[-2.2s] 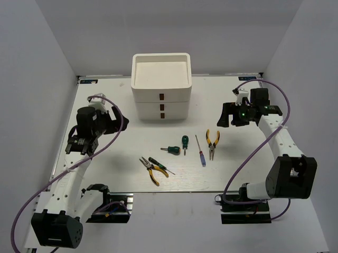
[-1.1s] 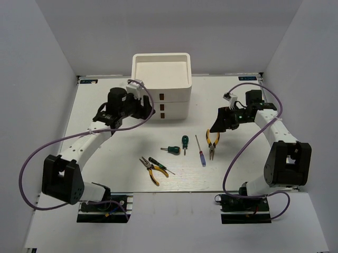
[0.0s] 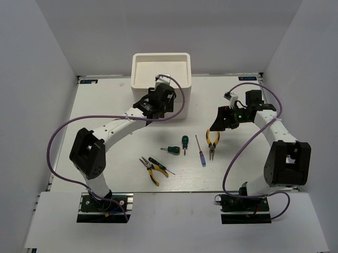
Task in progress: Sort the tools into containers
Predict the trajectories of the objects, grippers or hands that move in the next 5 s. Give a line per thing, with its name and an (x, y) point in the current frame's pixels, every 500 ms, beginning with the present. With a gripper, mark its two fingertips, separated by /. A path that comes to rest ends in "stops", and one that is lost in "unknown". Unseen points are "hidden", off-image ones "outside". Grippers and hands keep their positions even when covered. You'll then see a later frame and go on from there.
blue-handled screwdriver: (201, 151) (201, 151) (201, 151) (201, 151) (201, 151) (201, 151) (201, 151) (201, 151) (200, 151) (197, 147) (183, 104)
robot's left gripper: (156, 103)/(168, 104) (155, 100)/(167, 101) (158, 97)/(165, 97) (162, 97)/(162, 97) (161, 103)/(161, 103) (163, 109)/(165, 109) (153, 116)/(164, 117) (134, 130)/(147, 129) (133, 134)/(145, 132) (135, 143)/(147, 141) (139, 146)/(151, 144)
robot's right gripper: (210, 129)/(219, 127) (210, 130)/(219, 128) (210, 130)/(219, 128) (210, 131)/(219, 129) (210, 132)/(219, 130) (210, 132)/(219, 130) (212, 133)/(221, 130) (199, 147)/(207, 141) (200, 155)/(204, 152) (201, 151)/(201, 151) (188, 109)/(187, 108)

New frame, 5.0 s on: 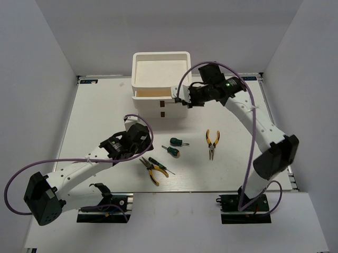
blue-handled screwdriver: (183, 103) (167, 89) (165, 92) (167, 90) (165, 91) (165, 91) (165, 91) (165, 91) hidden hidden (165, 91)
thin black-green screwdriver: (161, 166) (161, 166) (161, 166) (161, 166) (161, 166) (161, 166) (161, 166) (161, 166) (158, 148) (166, 106) (172, 96)
robot's left gripper: (139, 146)/(151, 144) (138, 148)/(151, 145) (139, 148)/(151, 146) (145, 147)/(151, 146) (150, 156)/(161, 154) (133, 147)/(133, 147) (123, 157)/(132, 150) (122, 158)/(131, 151) (125, 158)/(134, 152) (132, 163)/(142, 159) (136, 163)/(145, 160)
robot's right gripper: (184, 103)/(184, 102) (171, 88)/(171, 87) (169, 92)/(169, 90) (169, 94)/(169, 90) (184, 126)/(186, 121) (170, 161)/(171, 156) (155, 164)/(159, 158) (154, 163)/(157, 158) (157, 160)/(158, 158) (157, 101)/(158, 99) (166, 98)/(166, 95)

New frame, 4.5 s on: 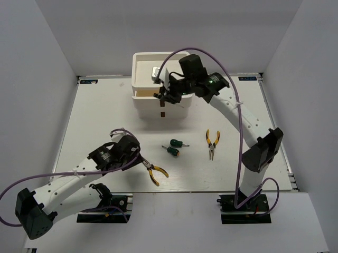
thin black-green screwdriver: (168, 101) (172, 95) (171, 94) (170, 95) (169, 95) (168, 94) hidden hidden hidden hidden hidden
robot's left gripper: (133, 163)/(142, 159) (136, 163)/(145, 160) (137, 163)/(147, 160) (137, 163)/(147, 160) (137, 164)/(147, 160) (137, 163)/(148, 160) (137, 163)/(148, 160) (137, 163)/(148, 160) (138, 164)/(148, 160) (138, 163)/(149, 160) (156, 136)/(157, 136)
robot's right gripper: (159, 100)/(160, 97) (166, 97)/(165, 95) (162, 93)/(161, 91) (161, 94)/(160, 91) (163, 103)/(161, 88) (163, 98)/(163, 98) (165, 104)/(165, 104) (165, 100)/(165, 100) (165, 95)/(165, 95) (165, 97)/(165, 97) (177, 110)/(177, 109)

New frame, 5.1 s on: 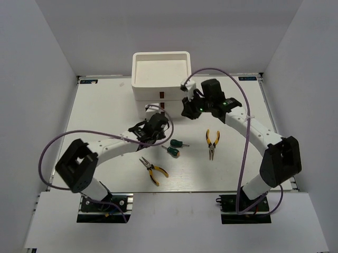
robot's left gripper: (157, 131)/(161, 131) (157, 107)/(168, 105) (157, 106)/(166, 105) (161, 106)/(162, 106) (161, 110)/(161, 110) (160, 130)/(160, 130) (159, 116)/(168, 115) (157, 112)/(165, 112) (156, 107)/(164, 106) (160, 105)/(162, 105) (161, 106)/(162, 106)
robot's right gripper: (182, 114)/(183, 113) (200, 123)/(203, 121) (204, 122)/(206, 121) (204, 121)/(206, 120) (204, 121)/(205, 121) (203, 122)/(205, 121) stops

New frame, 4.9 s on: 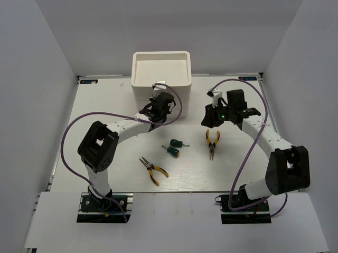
yellow needle-nose pliers: (212, 144) (212, 144) (212, 144) (212, 144) (212, 144) (212, 144) (212, 144) (212, 144) (210, 141) (193, 101) (179, 100)
robot's left gripper: (161, 105)/(162, 105) (160, 109)/(162, 109) (160, 115)/(162, 115) (161, 118)/(163, 118) (159, 120)/(164, 119) (142, 122)/(156, 120) (128, 150)/(142, 145) (128, 157)/(142, 151) (133, 161)/(146, 157) (135, 164)/(149, 162) (135, 164)/(149, 162)
robot's right gripper: (202, 123)/(205, 121) (202, 124)/(205, 122) (202, 124)/(205, 122) (201, 124)/(205, 122) (201, 124)/(206, 121) (212, 124)/(219, 121) (216, 132)/(223, 130) (215, 141)/(221, 139) (213, 136)/(214, 136) (190, 91)/(191, 90) (164, 89)/(165, 87)

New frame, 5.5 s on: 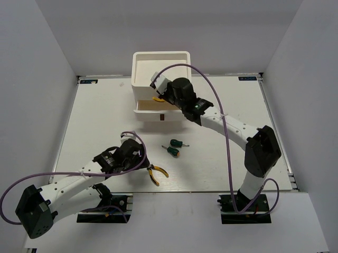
yellow needle-nose pliers: (167, 100) (158, 106) (157, 108) (157, 108) (157, 108) (157, 108) (157, 108) hidden hidden hidden hidden
yellow-black wide-open pliers: (154, 170) (154, 170) (154, 170) (154, 168) (156, 154) (159, 128) (160, 110) (160, 105) stops
robot's left gripper: (135, 165)/(149, 163) (137, 167)/(149, 164) (141, 170)/(151, 169) (152, 171)/(153, 171) (154, 151)/(154, 151) (160, 126)/(161, 126) (158, 110)/(158, 110) (157, 106)/(158, 106) (159, 101)/(159, 101) (158, 104)/(159, 103) (158, 105)/(160, 103)
robot's right gripper: (166, 90)/(167, 88) (164, 97)/(168, 92) (180, 97)/(180, 97) (193, 108)/(193, 108) (196, 109)/(196, 109) (183, 123)/(187, 116) (179, 122)/(183, 116) (183, 119)/(187, 113) (189, 118)/(194, 112) (191, 119)/(195, 113) (191, 120)/(196, 114)

